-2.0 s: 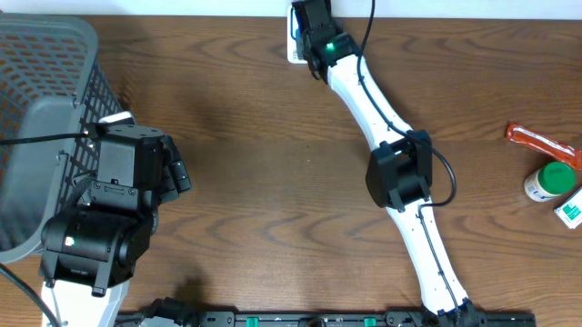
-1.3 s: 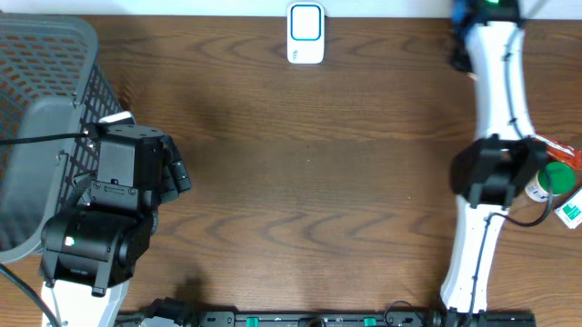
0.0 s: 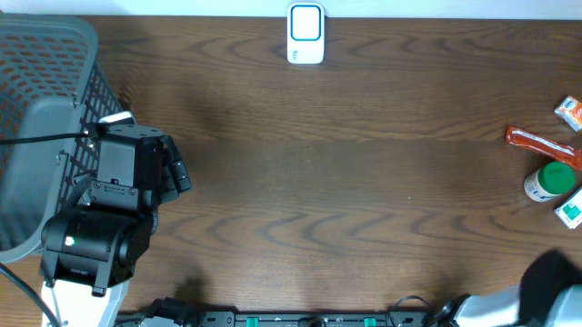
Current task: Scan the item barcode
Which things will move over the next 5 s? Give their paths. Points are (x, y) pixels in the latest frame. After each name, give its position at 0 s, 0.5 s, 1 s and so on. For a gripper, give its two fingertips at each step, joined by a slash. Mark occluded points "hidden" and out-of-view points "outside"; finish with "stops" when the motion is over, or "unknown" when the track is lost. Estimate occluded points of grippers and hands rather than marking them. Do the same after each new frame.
robot's left gripper: (106, 175)/(164, 158) (105, 90)/(162, 66) (51, 13)/outside outside/(85, 69) outside/(49, 114) outside/(32, 120) outside/(23, 142) outside/(47, 257) outside/(65, 253) outside/(65, 253) outside/(68, 250)
robot's right gripper: outside outside outside outside outside outside outside outside (524, 191)/(553, 196) (482, 168)/(504, 182) (466, 173)/(487, 193)

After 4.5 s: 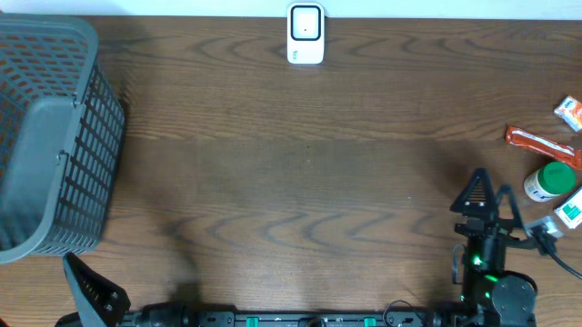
robot's left gripper: outside/(65, 253) outside/(68, 250) outside/(71, 247) (83, 242)/(139, 228) (89, 213)/(138, 196) (123, 195)/(160, 176) (121, 202)/(157, 180) stops
robot's right gripper: (482, 168)/(504, 182) (466, 173)/(487, 193) (462, 176)/(484, 197) (461, 176)/(483, 197) (461, 176)/(483, 197) (461, 176)/(483, 197) (461, 176)/(483, 197) (461, 176)/(483, 197) (461, 176)/(483, 197) (445, 181)/(490, 193) (443, 182)/(491, 191)

